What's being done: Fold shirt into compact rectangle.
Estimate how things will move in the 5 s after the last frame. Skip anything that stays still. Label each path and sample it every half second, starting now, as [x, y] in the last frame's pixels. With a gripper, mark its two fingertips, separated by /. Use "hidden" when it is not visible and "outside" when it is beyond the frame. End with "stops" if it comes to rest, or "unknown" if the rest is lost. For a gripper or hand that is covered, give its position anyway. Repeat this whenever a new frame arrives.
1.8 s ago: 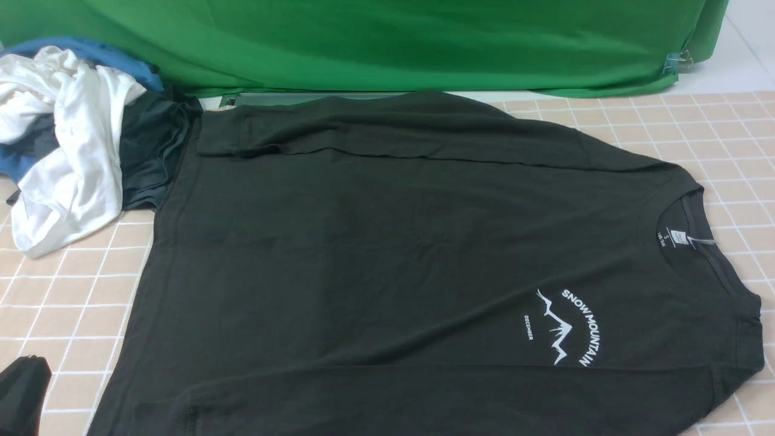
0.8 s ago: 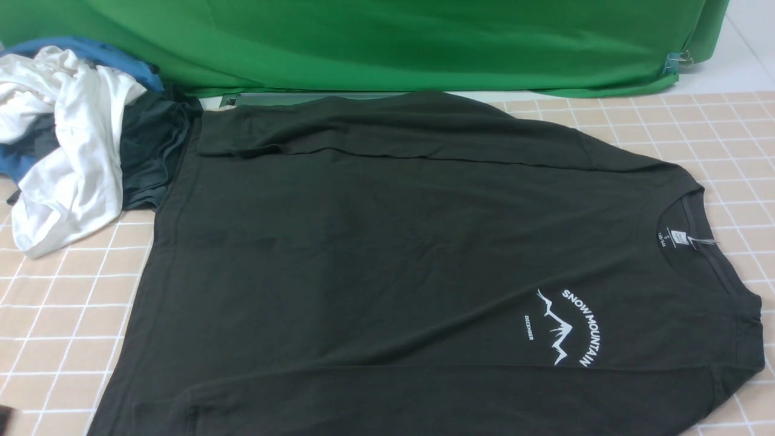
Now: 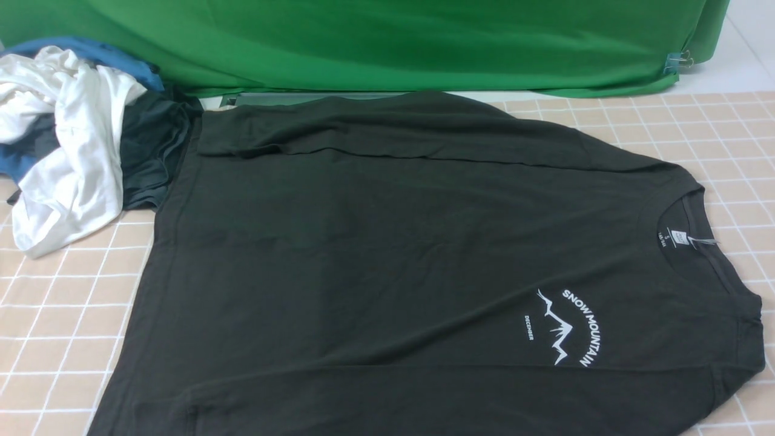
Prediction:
robot's left gripper: outside outside [114, 418]/[139, 420] [134, 409]/[166, 416] [155, 421]/[158, 422] [126, 306]/[130, 307] [146, 215]/[150, 216] [143, 203]/[166, 206] [182, 125]/[210, 124] [200, 144]/[229, 143] [218, 144]/[224, 144]
robot's right gripper: outside outside [758, 237]/[762, 236] [760, 214]/[764, 213] [760, 212]/[765, 211] [761, 207]/[766, 206] [762, 204]/[768, 202] [736, 224]/[743, 223] [721, 224]/[729, 223] stops

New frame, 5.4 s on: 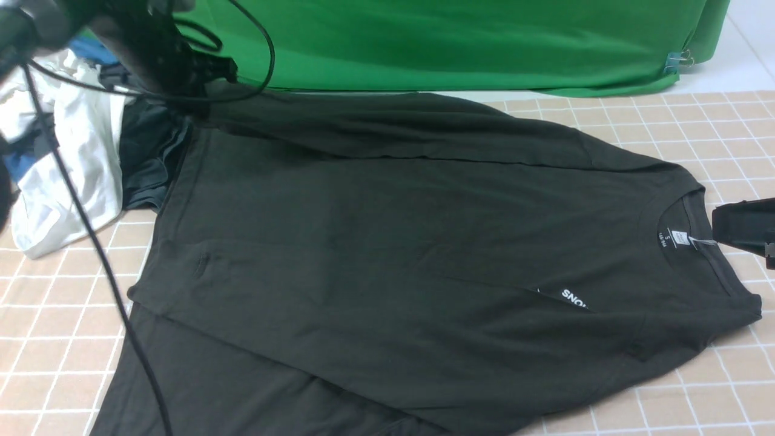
dark long-sleeve shirt: [397, 272] [396, 280] [395, 282] [395, 283] [395, 283] [395, 283] [394, 283] [394, 282] [396, 281] [400, 272] [413, 233]
robot's left gripper: [202, 111]/[205, 110] [169, 179]/[173, 179] [165, 292]/[175, 291] [110, 366]/[140, 365] outside outside [95, 409]/[99, 408] [83, 395]/[88, 395] [85, 393]/[89, 392] [100, 362]/[104, 362] [130, 210]/[133, 209]
robot's right gripper: [720, 222]/[729, 220] [719, 222]/[730, 220] [718, 225]/[730, 223] [716, 243]/[728, 241] [716, 245]/[728, 243] [716, 245]/[728, 243] [738, 264]/[752, 262] [621, 364]/[663, 346] [592, 401]/[626, 363] [627, 375]/[631, 371] [631, 253]/[635, 249]

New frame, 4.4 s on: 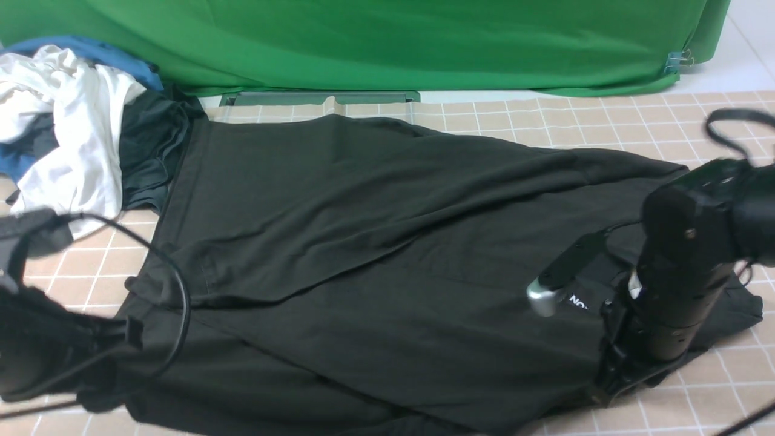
dark long-sleeve shirt: [397, 280] [411, 240] [424, 201] [416, 190] [414, 188] [414, 188] [414, 180] stops
robot's left gripper: [98, 379]/[102, 378] [116, 238]/[120, 237] [186, 111]/[189, 109] [202, 107]/[205, 106] [204, 117]/[207, 115] [204, 117]/[207, 116] [202, 100]/[204, 99] [192, 98]/[203, 93] [254, 103]/[258, 102] [321, 152]/[322, 152] [249, 64]/[250, 64]
robot's right gripper: [621, 385]/[624, 381] [630, 285]/[634, 281] [609, 156]/[613, 154] [562, 142]/[569, 138] [487, 127]/[511, 108] [479, 150]/[492, 136] [483, 97]/[486, 94] [480, 94]/[489, 86] [510, 64]/[513, 62] [519, 79]/[522, 78] [510, 104]/[513, 102]

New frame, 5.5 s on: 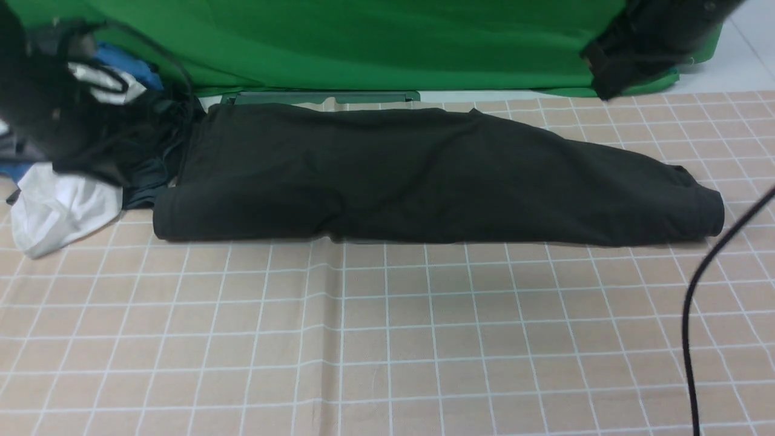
dark long-sleeve shirt: [417, 178] [417, 178] [418, 179] [413, 180] [409, 221] [407, 267] [398, 318] [394, 337] [394, 337] [397, 334] [401, 332]
robot's left gripper: [126, 175]/[128, 175] [142, 198]/[180, 191] [192, 235]/[199, 234] [162, 205]/[165, 205] [166, 204]/[169, 204] [105, 230]/[109, 229] [68, 380]/[73, 380] [38, 350]/[87, 346] [177, 366]/[178, 367] [186, 377]/[188, 377] [187, 376]/[189, 376]
robot's right gripper: [601, 91]/[605, 89] [613, 122]/[616, 121] [673, 120]/[676, 119] [736, 203]/[774, 202] [675, 223]/[703, 224] [756, 223]/[762, 222] outside [754, 338]/outside [667, 306]/[701, 301] [675, 293]/[678, 292] [684, 272]/[710, 263]

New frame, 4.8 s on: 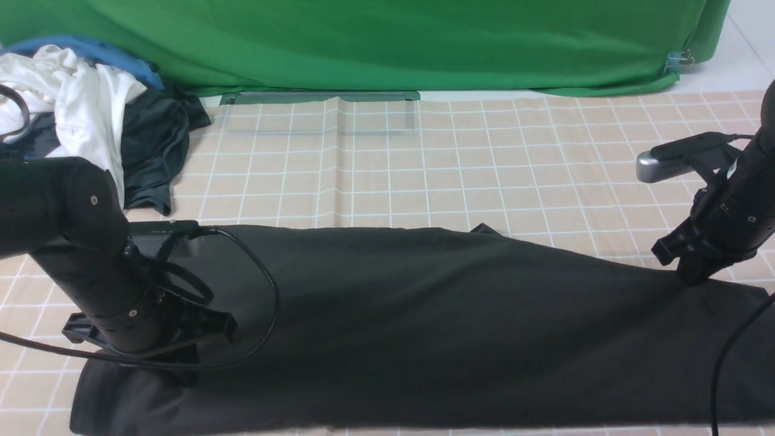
dark long-sleeve shirt: [401, 332] [401, 332] [400, 330] [400, 327] [372, 320] [317, 317] [287, 327] stops
robot's left gripper: [187, 376]/[189, 376] [181, 343]/[183, 343] [130, 312]/[132, 312] [125, 322]/[127, 322] [125, 325]/[127, 326] [78, 317]/[81, 317] [39, 340]/[41, 340] [37, 342]/[40, 342] [34, 342]/[36, 342] [21, 340]/[23, 340] [23, 330]/[25, 330]
robot's right gripper: [689, 276]/[693, 274] [717, 283]/[772, 270] [733, 360]/outside [744, 360]/[754, 360] [664, 221]/[673, 220] [352, 197]/[362, 194] [204, 287]/[215, 283] [190, 276]/[233, 261] [267, 325]/[270, 323] [205, 333]/[208, 331] [145, 380]/[149, 378]

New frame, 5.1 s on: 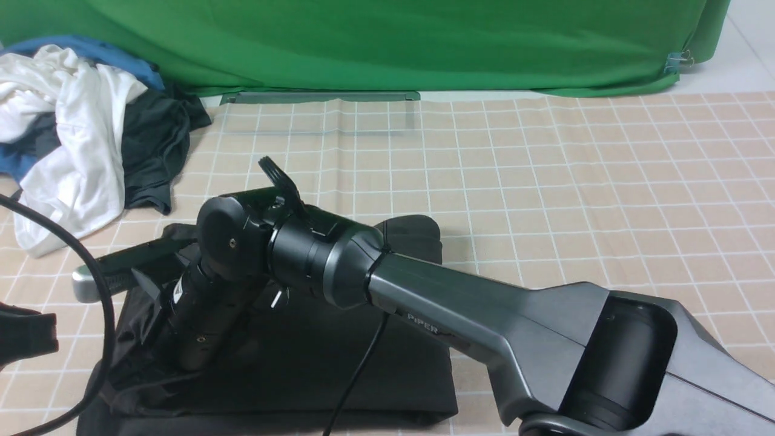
dark long-sleeve shirt: [281, 328] [281, 328] [295, 322] [310, 315] [325, 309] [346, 298] stops
robot's left gripper: [23, 330]/[25, 330] [34, 335]/[36, 335] [6, 367]/[8, 366] outside outside outside outside/[2, 345] outside outside outside outside
robot's right gripper: [145, 395]/[148, 393] [240, 123]/[243, 121] [454, 195]/[465, 191] [398, 257]/[444, 251] [446, 224]/[456, 221] [499, 193]/[526, 180] outside outside outside outside outside

